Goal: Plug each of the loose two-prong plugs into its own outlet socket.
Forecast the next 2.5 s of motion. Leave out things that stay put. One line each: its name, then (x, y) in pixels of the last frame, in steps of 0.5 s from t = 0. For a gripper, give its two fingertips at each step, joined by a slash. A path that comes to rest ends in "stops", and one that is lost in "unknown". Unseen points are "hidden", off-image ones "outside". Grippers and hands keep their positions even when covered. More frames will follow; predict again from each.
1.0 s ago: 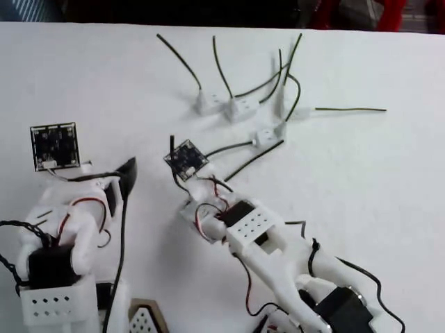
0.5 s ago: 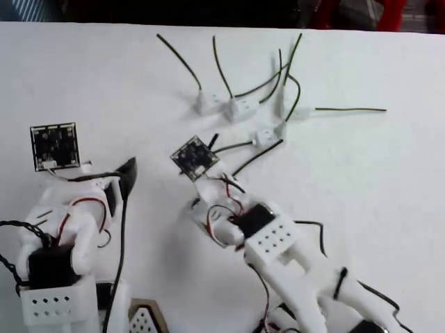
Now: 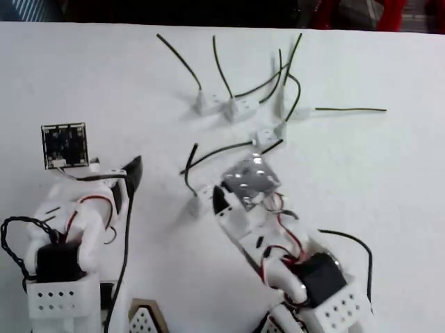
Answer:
left gripper: (140, 155)/(97, 159) (148, 177)/(112, 173) (156, 198)/(127, 187) (156, 210)/(132, 199) (154, 220)/(134, 209) (153, 225)/(135, 216)
right gripper: (216, 185)/(226, 181) (233, 198)/(242, 195) (250, 211)/(259, 209) (255, 221)/(263, 219) (257, 230)/(265, 228) (258, 235)/(266, 233)

